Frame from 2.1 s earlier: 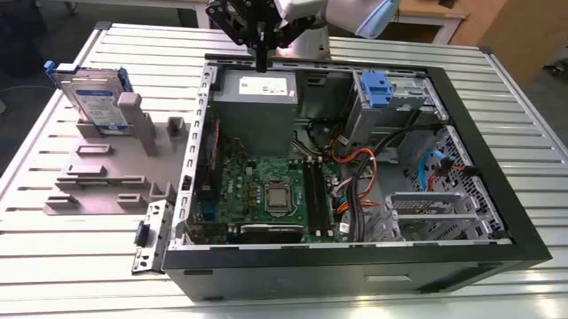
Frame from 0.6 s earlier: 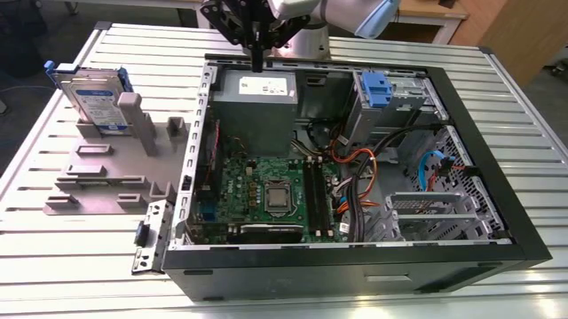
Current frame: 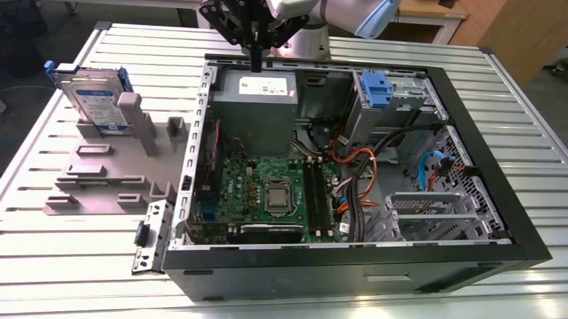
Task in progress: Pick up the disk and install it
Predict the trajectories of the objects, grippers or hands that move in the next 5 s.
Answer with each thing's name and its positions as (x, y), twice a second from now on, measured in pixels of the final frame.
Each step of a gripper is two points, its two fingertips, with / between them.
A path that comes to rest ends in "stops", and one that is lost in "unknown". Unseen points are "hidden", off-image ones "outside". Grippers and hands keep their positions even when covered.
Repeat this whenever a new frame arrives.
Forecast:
gripper: (259, 69)/(259, 69) (258, 69)/(258, 69) (258, 69)/(257, 69) (255, 69)/(255, 69) (254, 69)/(253, 69) (252, 69)/(252, 69) (250, 69)/(250, 69) (243, 69)/(243, 69) stops

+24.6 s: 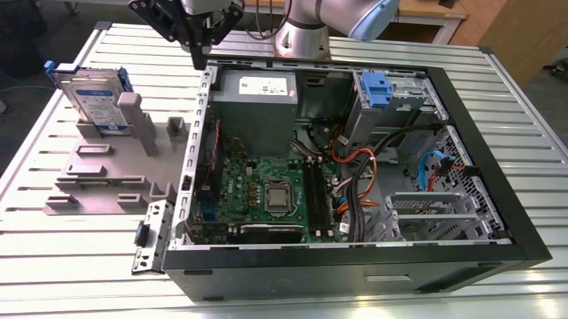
gripper: (205, 67)/(204, 67) (202, 67)/(202, 67) (198, 67)/(198, 66) (197, 64)/(196, 64) (195, 62)/(195, 62) (193, 61)/(192, 61) (191, 60)/(190, 60) (189, 60)/(189, 60) (188, 60)/(187, 60) (185, 60)/(185, 60) (182, 60)/(182, 60)

